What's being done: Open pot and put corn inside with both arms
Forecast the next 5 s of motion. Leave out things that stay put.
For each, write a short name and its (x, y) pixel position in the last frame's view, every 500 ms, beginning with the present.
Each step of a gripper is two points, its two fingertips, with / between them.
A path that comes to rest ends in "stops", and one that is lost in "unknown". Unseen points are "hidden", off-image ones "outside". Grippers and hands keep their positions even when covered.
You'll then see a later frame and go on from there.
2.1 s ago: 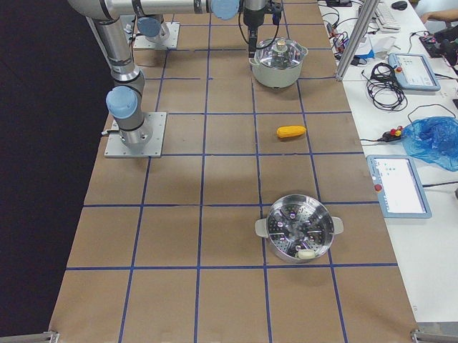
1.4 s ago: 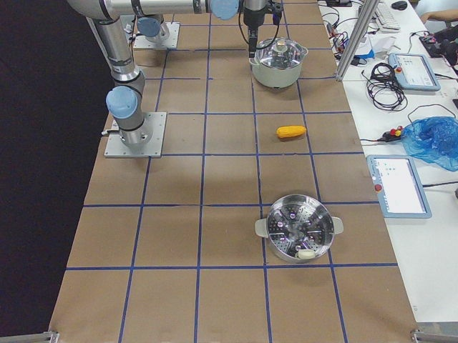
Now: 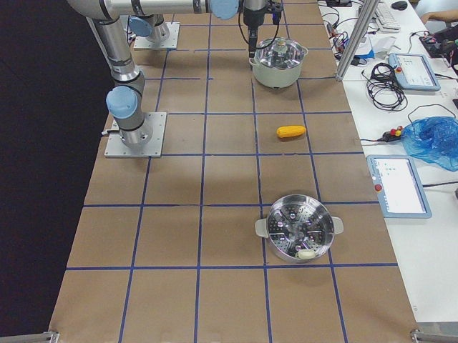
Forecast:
glass pot lid: (280, 51) (280, 51) (280, 51) (280, 51) (280, 52) (280, 52) (280, 46) (279, 36) (278, 20) (277, 5) (276, 14)
robot's left gripper: (266, 2)/(265, 11) (281, 22)/(280, 32) (284, 35)/(285, 45) (282, 39)/(282, 49) (280, 42)/(280, 52) (279, 42)/(279, 51) (278, 42)/(278, 48) (276, 26)/(276, 32) (277, 5)/(277, 10) outside (275, 8)/(275, 12)
robot's right gripper: (252, 42)/(252, 57) (252, 42)/(252, 57) (252, 42)/(251, 56) (252, 42)/(251, 56) (251, 42)/(251, 56) (251, 42)/(251, 56) (253, 42)/(253, 56) (253, 47)/(253, 61) (279, 69)/(280, 84) (294, 106)/(297, 121) (290, 122)/(293, 136)

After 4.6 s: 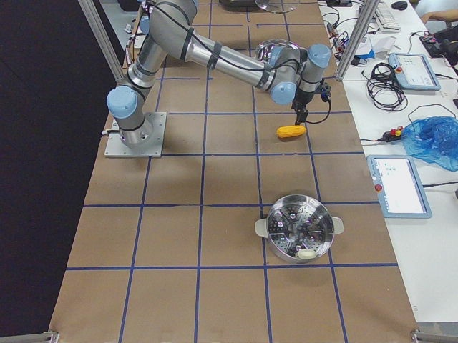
glass pot lid: (277, 3) (276, 16) (276, 29) (276, 32) stops
yellow corn cob: (291, 131) (292, 131) (292, 130) (298, 102) (293, 85) (286, 71) (279, 56) (280, 61) stops
robot's left gripper: outside (275, 10)/(275, 15) (274, 21)/(274, 25) (274, 26)/(274, 30) (274, 14)/(274, 22) outside/(260, 1) outside outside outside stops
robot's right gripper: (294, 110)/(297, 125) (289, 122)/(292, 137) (289, 127)/(290, 135) (295, 104)/(297, 110) (286, 58)/(288, 64) (277, 48)/(279, 54) (276, 56)/(278, 61) (275, 54)/(278, 63) (275, 40)/(279, 51) (254, 37)/(257, 50) (251, 39)/(253, 53)

